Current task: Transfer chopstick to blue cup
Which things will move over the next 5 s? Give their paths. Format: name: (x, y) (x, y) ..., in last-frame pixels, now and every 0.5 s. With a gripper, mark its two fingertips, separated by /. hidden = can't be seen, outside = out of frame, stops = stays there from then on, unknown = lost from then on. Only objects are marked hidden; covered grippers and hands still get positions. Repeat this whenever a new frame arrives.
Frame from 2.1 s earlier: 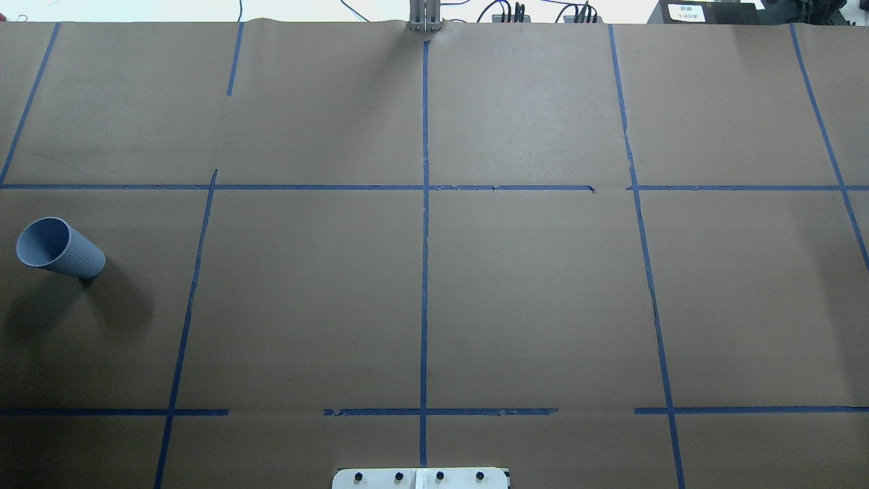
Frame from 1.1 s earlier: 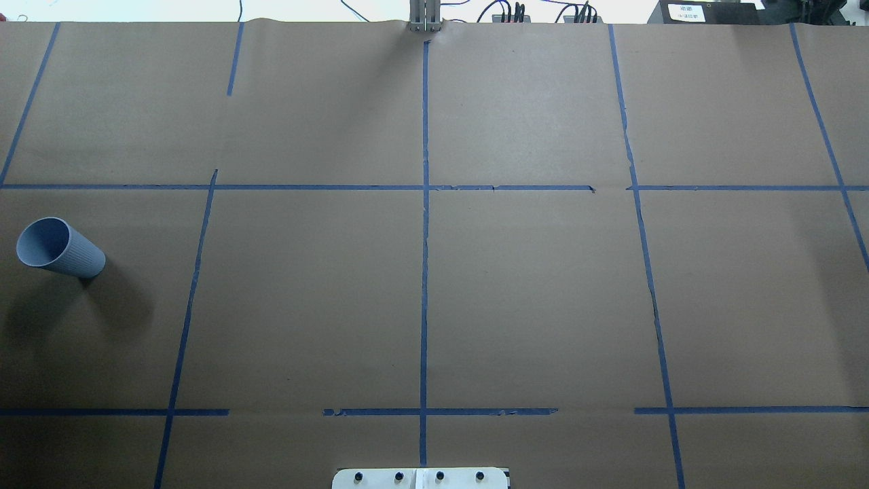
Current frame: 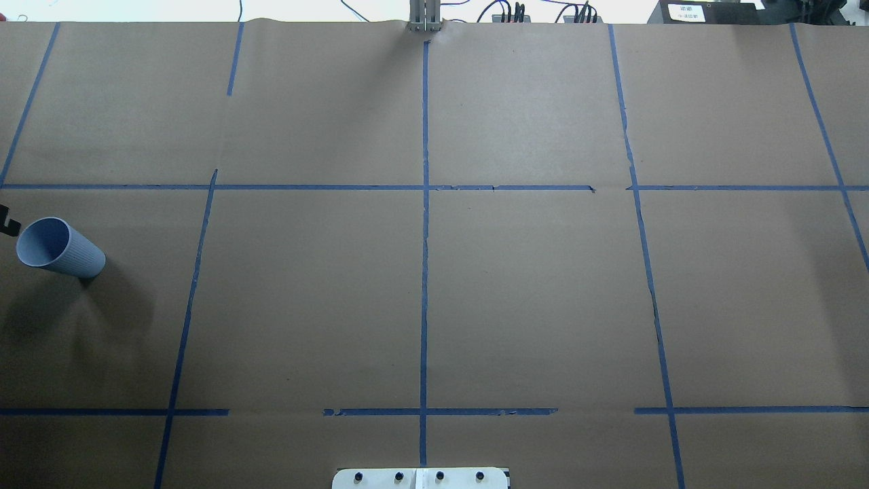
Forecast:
blue cup: (61, 247) (61, 247) (61, 247) (72, 237) (149, 210) (269, 206) (398, 229) (417, 238) (419, 244) stops
robot's left gripper: outside/(15, 231) outside/(43, 250) (13, 254)/(54, 255) (45, 247)/(48, 247) (91, 201)/(94, 200) (283, 216)/(287, 215) (387, 235)/(390, 234) (400, 250)/(404, 249) (372, 234)/(412, 223) (304, 194)/(362, 176) (268, 172)/(328, 155)

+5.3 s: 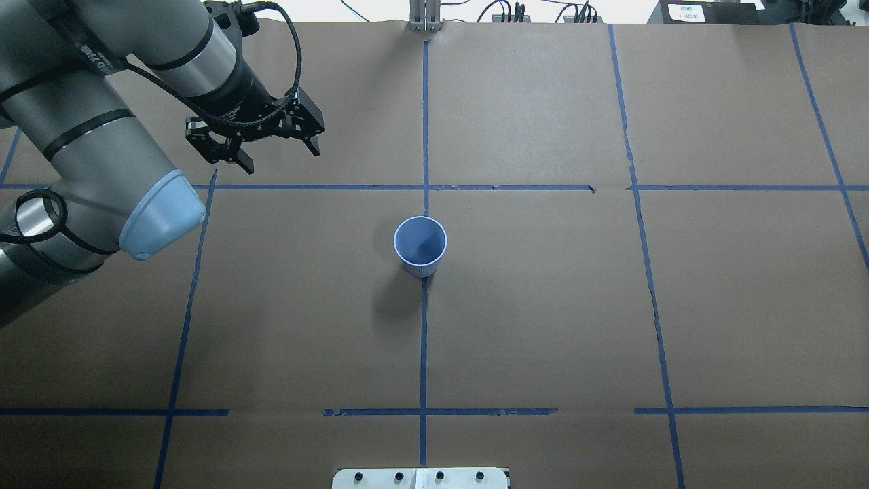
pink chopstick: hidden hidden hidden hidden hidden hidden hidden hidden (858, 99) (727, 104) (570, 120)
robot's left gripper: (256, 168)/(315, 152) (252, 168)/(311, 151) (230, 171)/(289, 156) (193, 165)/(253, 152) (191, 165)/(251, 153) (192, 167)/(252, 154) (190, 168)/(250, 155) (179, 168)/(239, 156) (79, 143)/(139, 144) outside outside
robot's right gripper: outside outside outside outside outside outside outside outside outside (753, 3)/(762, 5) (562, 64)/(571, 65)

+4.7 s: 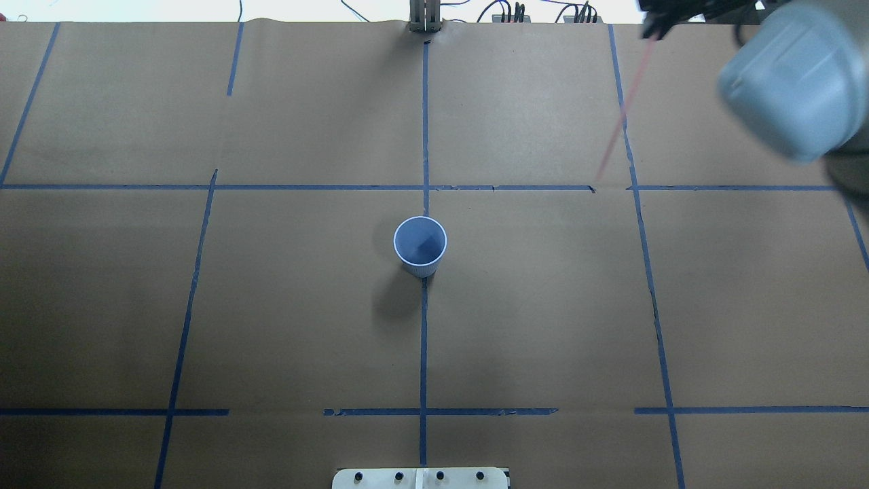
pink chopstick: (625, 107) (518, 132) (436, 157) (411, 182) (413, 208) (403, 217) stops
robot's right gripper: (644, 34)/(653, 35) (506, 86)/(514, 86) (420, 111)/(428, 110) (405, 161)/(413, 160) (403, 176)/(417, 175) (378, 170)/(434, 168) (508, 128)/(578, 127) (720, 126)/(786, 118) (865, 164)/outside outside outside

